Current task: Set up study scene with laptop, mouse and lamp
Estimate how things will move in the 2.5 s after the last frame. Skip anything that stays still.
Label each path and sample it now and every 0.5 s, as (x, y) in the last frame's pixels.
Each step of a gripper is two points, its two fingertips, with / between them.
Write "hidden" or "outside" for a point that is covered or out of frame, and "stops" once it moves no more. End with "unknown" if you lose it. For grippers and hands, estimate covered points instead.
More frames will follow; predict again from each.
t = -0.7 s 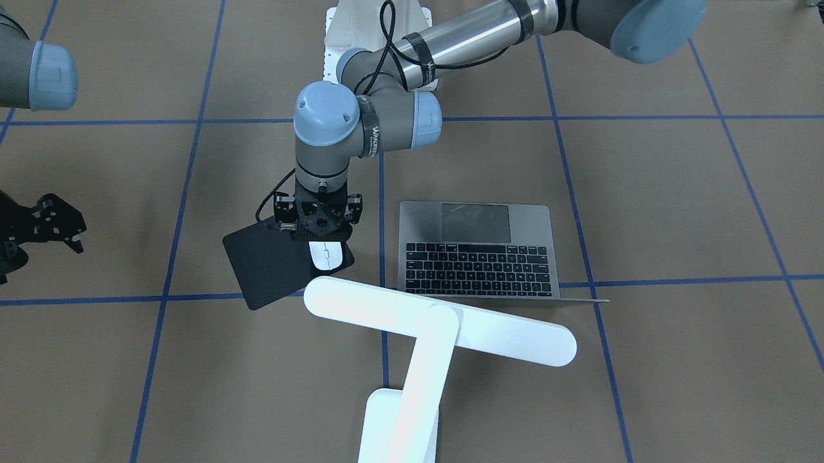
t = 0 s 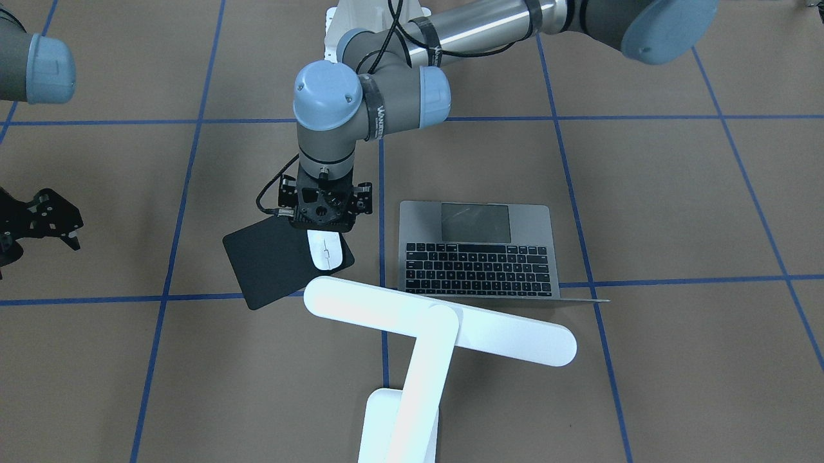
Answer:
robot's left gripper: (373, 212)/(324, 206) (521, 210)/(470, 197) (708, 237)/(651, 217) outside/(803, 222) outside outside
robot's right gripper: (69, 244)/outside (50, 244)/outside (12, 242)/outside outside outside outside

